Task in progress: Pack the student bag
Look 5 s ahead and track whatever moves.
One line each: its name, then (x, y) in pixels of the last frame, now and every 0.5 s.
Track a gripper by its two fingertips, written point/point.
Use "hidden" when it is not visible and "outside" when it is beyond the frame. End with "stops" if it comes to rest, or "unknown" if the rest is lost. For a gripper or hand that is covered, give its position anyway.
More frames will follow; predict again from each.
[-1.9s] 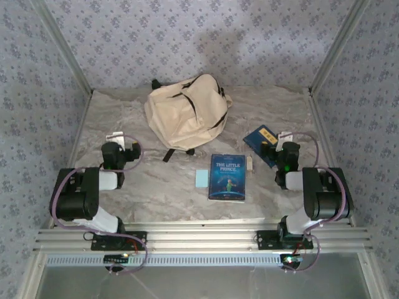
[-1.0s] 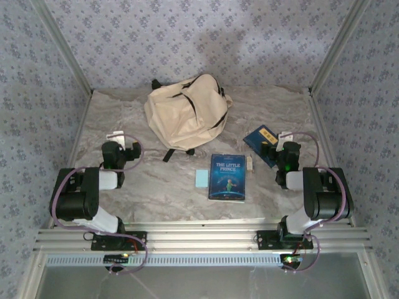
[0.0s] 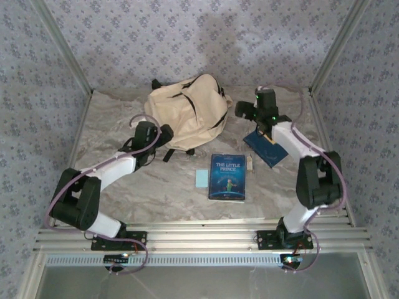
cream backpack: (188, 114) (188, 114) (194, 120) (202, 134) (201, 144) (200, 145) (198, 145) (193, 142) stops
robot's left gripper: (150, 140)/(167, 130) (153, 151)/(169, 139) (153, 150)/(167, 137) (151, 144)/(165, 130) (132, 127)/(144, 113) (150, 155)/(165, 142) (163, 136)/(177, 124) (143, 113)/(158, 102) (161, 136)/(178, 125) (164, 158)/(180, 147) (152, 143)/(169, 132)
robot's right gripper: (240, 107)/(260, 111) (219, 107)/(227, 110) (217, 109)/(217, 109) (173, 142)/(186, 144) (220, 117)/(235, 121) (233, 140)/(245, 145) (216, 145)/(224, 149) (193, 147)/(204, 149) (214, 141)/(220, 143) (202, 174)/(207, 175) (201, 166)/(211, 168)

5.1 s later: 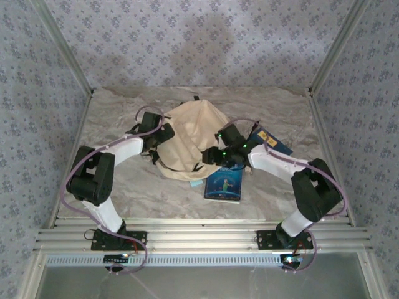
cream backpack: (194, 141) (193, 141) (193, 141) (194, 140) (195, 137) (197, 133) (196, 130) (193, 125) (194, 123) (194, 122) (201, 124)
robot's left gripper: (151, 142)/(169, 132) (168, 134)/(189, 135) (191, 157)/(201, 159) (194, 164)/(201, 166) (196, 165)/(197, 166) (194, 160)/(194, 160) (172, 154)/(172, 154) (183, 150)/(184, 150) (202, 134)/(203, 134) (202, 139)/(203, 139) (178, 137)/(179, 136)
robot's right gripper: (204, 160)/(215, 162) (228, 149)/(241, 154) (228, 148)/(238, 154) (230, 149)/(235, 153) (232, 150)/(233, 151) (231, 149)/(232, 149) (240, 134)/(241, 135) (229, 110)/(240, 117) (220, 135)/(230, 145) (207, 141)/(209, 147) (218, 140)/(218, 141)

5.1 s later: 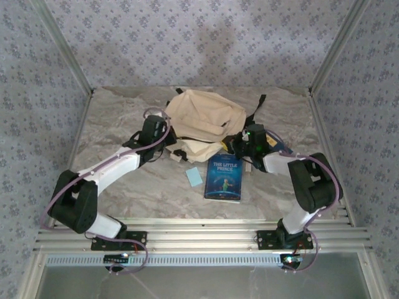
cream backpack: (203, 125) (203, 124) (192, 125) (191, 125) (190, 124) (189, 123) (187, 124) stops
small beige eraser: (248, 165) (253, 169) (254, 169) (255, 172) (257, 174) stops
robot's left gripper: (172, 133)/(172, 133) (163, 130)/(163, 129) (178, 138)/(179, 138) (196, 131)/(196, 131) (201, 131)/(202, 131) (179, 136)/(179, 136) (158, 133)/(158, 133) (179, 140)/(180, 139) (190, 133)/(190, 133) (171, 144)/(172, 144) (149, 143)/(156, 139)
robot's right gripper: (221, 141)/(222, 142) (234, 135)/(235, 135) (226, 113)/(233, 121) (223, 130)/(232, 141) (207, 129)/(211, 140) (206, 133)/(206, 134) (217, 125)/(218, 126) (215, 107)/(225, 115) (208, 125)/(222, 134) (209, 135)/(210, 135) (202, 130)/(211, 136)

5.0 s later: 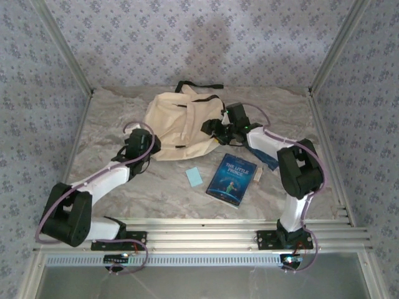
The Little Prince book: (231, 180) (231, 180) (232, 181) (234, 180) (234, 178) (234, 176) (236, 173) (235, 173) (224, 133) (205, 112) (201, 113)
robot's left gripper: (150, 143)/(156, 139) (183, 149)/(197, 147) (205, 164)/(219, 165) (212, 172)/(224, 173) (217, 172)/(227, 171) (218, 171)/(226, 169) (228, 166)/(235, 165) (226, 168)/(227, 168) (214, 135)/(216, 134) (199, 114)/(200, 113) (195, 118)/(196, 117)
robot's right gripper: (202, 130)/(211, 136) (227, 155)/(237, 161) (239, 175)/(249, 181) (243, 176)/(253, 183) (241, 169)/(250, 176) (241, 169)/(249, 174) (242, 168)/(249, 173) (241, 167)/(249, 173) (236, 138)/(251, 150) (217, 124)/(226, 138) (208, 119)/(211, 135)

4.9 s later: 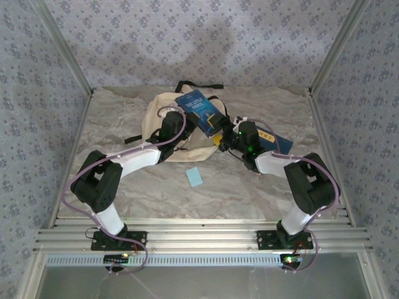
cream backpack: (183, 126) (183, 126) (183, 126) (183, 126) (183, 126) (183, 126) (183, 126) (183, 126) (183, 126) (187, 129) (192, 133)
The Little Prince book: (201, 113) (199, 113) (212, 115) (241, 119) (256, 124) (271, 129) (271, 129) (272, 129) (271, 129) (261, 129) (239, 127)
robot's left gripper: (196, 117)/(197, 116) (192, 119)/(193, 118) (190, 126)/(197, 115) (208, 117)/(223, 115) (216, 126)/(230, 132) (215, 127)/(224, 132) (216, 120)/(231, 126) (217, 127)/(225, 131) (220, 127)/(224, 129) (218, 122)/(218, 123) (209, 116)/(209, 116)
robot's right gripper: (209, 120)/(212, 135) (209, 118)/(210, 128) (219, 121)/(219, 123) (270, 120)/(271, 122) (282, 131)/(283, 132) (281, 133)/(282, 134) (281, 132)/(281, 134) (280, 132)/(281, 134) (280, 132)/(281, 134) (275, 132)/(276, 134) (248, 128)/(249, 129)

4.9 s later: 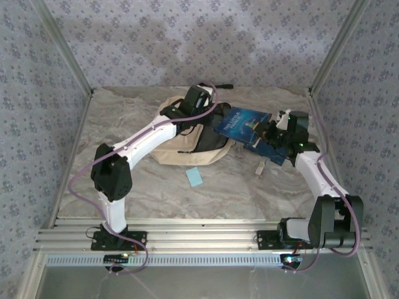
cream backpack: (192, 132) (193, 134) (193, 135) (182, 133) (182, 134) (182, 136) stops
The Little Prince book: (243, 126) (221, 133) (199, 135) hidden hidden hidden (176, 133) hidden hidden hidden hidden
navy book with yellow label: (268, 145) (268, 145) (268, 145) (268, 145) (268, 145) (268, 145) (268, 145) (268, 145) (268, 145) (267, 144) (261, 140)
robot's left gripper: (208, 113)/(209, 113) (209, 121)/(210, 121) (207, 120)/(208, 120) (204, 123)/(205, 124) (203, 122)/(204, 122) (189, 119)/(189, 119) (182, 119)/(182, 119) (200, 119)/(214, 119) (232, 122)/(244, 123) (251, 132)/(262, 133) (246, 139)/(254, 139)
robot's right gripper: (254, 128)/(255, 129) (234, 137)/(235, 138) (211, 133)/(212, 134) (192, 127)/(193, 128) (186, 128)/(187, 129) (186, 129)/(192, 135) (207, 117)/(216, 124) (265, 122)/(275, 131) (282, 143)/(292, 153) (279, 148)/(287, 156) (268, 141)/(275, 148)

